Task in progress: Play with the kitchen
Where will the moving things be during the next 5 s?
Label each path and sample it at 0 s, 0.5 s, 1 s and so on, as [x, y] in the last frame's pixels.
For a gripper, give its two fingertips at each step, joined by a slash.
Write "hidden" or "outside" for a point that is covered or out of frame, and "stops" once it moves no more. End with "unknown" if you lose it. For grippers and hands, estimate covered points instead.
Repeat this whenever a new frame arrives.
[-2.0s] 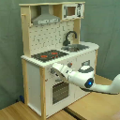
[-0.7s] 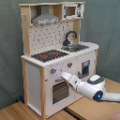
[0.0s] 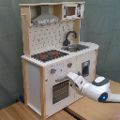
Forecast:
white toy oven door with window: [61, 92] [61, 92] [61, 92] [61, 92] [61, 92] [61, 92] [61, 92] [61, 92] [61, 92] [63, 94] [64, 95]
gripper: [66, 76]/[70, 83] [70, 76]/[73, 83] [72, 74]/[74, 83] [72, 74]/[73, 83] [72, 74]/[72, 83] [70, 73]/[70, 82] [67, 73]/[67, 82] [64, 73]/[64, 82] [64, 78]/[64, 78] [66, 79]/[66, 79] [69, 82]/[69, 82]

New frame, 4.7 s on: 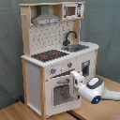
white toy oven door with window: [64, 94] [65, 95] [65, 96] stops
gripper: [67, 80]/[67, 80] [69, 82]/[69, 82] [70, 78]/[69, 87] [71, 80]/[70, 89] [70, 80]/[70, 89] [69, 79]/[71, 87] [69, 76]/[71, 83] [68, 72]/[72, 78] [69, 67]/[73, 73] [69, 62]/[75, 69] [70, 58]/[77, 65]

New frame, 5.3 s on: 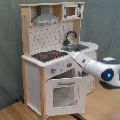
gripper: [71, 56]/[78, 62] [73, 53]/[81, 60] [75, 52]/[84, 59] [76, 53]/[85, 58] [76, 53]/[86, 57] [74, 55]/[84, 59] [72, 59]/[82, 62] [70, 63]/[81, 64] [70, 66]/[81, 66] [73, 71]/[83, 70] [74, 73]/[83, 72]

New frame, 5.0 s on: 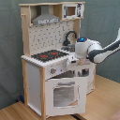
white toy oven door with window: [66, 96] [66, 96] [66, 96] [66, 96] [66, 96] [66, 97] [66, 97] [67, 98] [67, 99] [67, 102] [67, 104]
gripper: [74, 73]/[83, 72] [78, 72]/[78, 72] [78, 73]/[78, 73] [78, 75]/[78, 75] [79, 78]/[79, 78] [79, 80]/[79, 80] [79, 82]/[79, 82] [78, 84]/[78, 84] [77, 86]/[77, 86] [77, 90]/[77, 90] [75, 89]/[77, 89]

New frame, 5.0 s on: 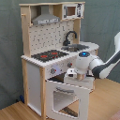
gripper: [75, 89]/[77, 89] [70, 87]/[81, 88] [70, 84]/[81, 85] [70, 81]/[81, 82] [71, 77]/[82, 78] [73, 73]/[84, 74] [75, 70]/[86, 70] [77, 66]/[88, 66] [79, 61]/[90, 62] [80, 58]/[92, 58] [81, 54]/[93, 54]

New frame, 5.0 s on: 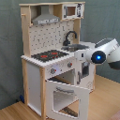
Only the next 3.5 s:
gripper: [81, 54]/[93, 54] [81, 49]/[92, 50] [80, 44]/[91, 46] [79, 39]/[90, 41] [78, 36]/[89, 39] [78, 36]/[88, 39] [79, 33]/[88, 37] [79, 31]/[88, 36]

